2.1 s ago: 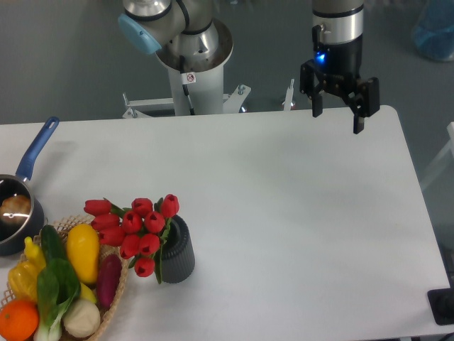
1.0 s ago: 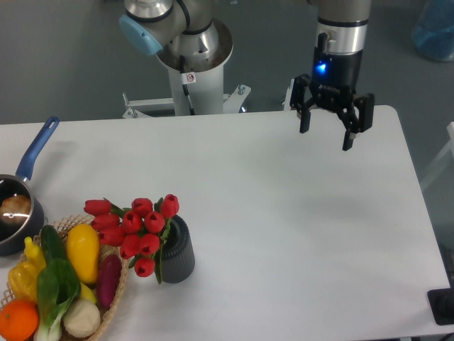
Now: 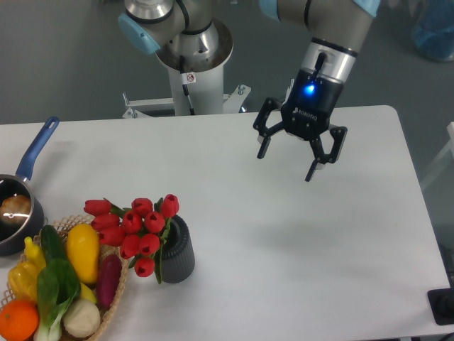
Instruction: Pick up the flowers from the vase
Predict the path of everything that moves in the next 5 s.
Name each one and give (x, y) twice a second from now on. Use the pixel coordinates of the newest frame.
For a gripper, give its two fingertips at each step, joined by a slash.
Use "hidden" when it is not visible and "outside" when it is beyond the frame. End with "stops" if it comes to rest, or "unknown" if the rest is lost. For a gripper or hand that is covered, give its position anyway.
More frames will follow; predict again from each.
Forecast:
gripper: (305, 180)/(261, 159) (275, 198)/(235, 172) (250, 208)/(213, 180) (225, 219)/(192, 188) (213, 225)/(181, 193) (201, 228)/(171, 195) (194, 233)/(164, 198) (188, 241)/(160, 206) (180, 247)/(153, 210) (175, 248)/(148, 212) (172, 248)/(147, 213)

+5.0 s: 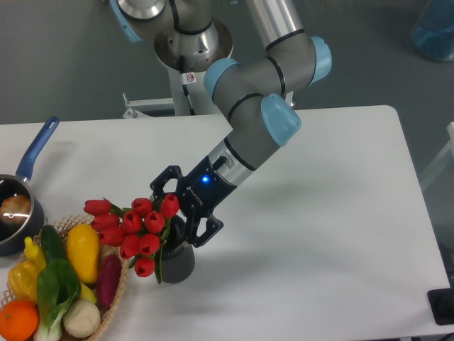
red tulip bouquet: (140, 233) (140, 233) (140, 234) (140, 234) (140, 234) (140, 234) (140, 233) (141, 228) (143, 220) (145, 213) (149, 205)
gripper: (172, 248)/(147, 213) (169, 246)/(148, 218) (166, 244)/(149, 221) (163, 242)/(151, 225) (162, 242)/(151, 226) (163, 240)/(151, 225) (159, 237)/(151, 227) (157, 234)/(149, 223) (161, 229)/(153, 218) (161, 223)/(152, 212) (160, 219)/(151, 207)

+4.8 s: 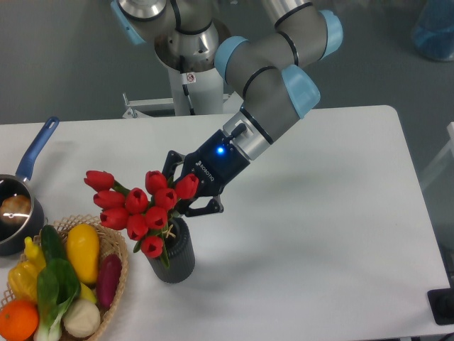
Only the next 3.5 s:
red tulip bouquet: (146, 210) (153, 198) (162, 185) (176, 169) (189, 158) (204, 151) (233, 147) (266, 158)
gripper: (161, 222)/(152, 211) (167, 213)/(157, 202) (176, 202)/(166, 190) (185, 190)/(174, 179) (195, 181)/(184, 169) (204, 175)/(192, 163) (232, 171)/(218, 159) (269, 180)/(255, 171)

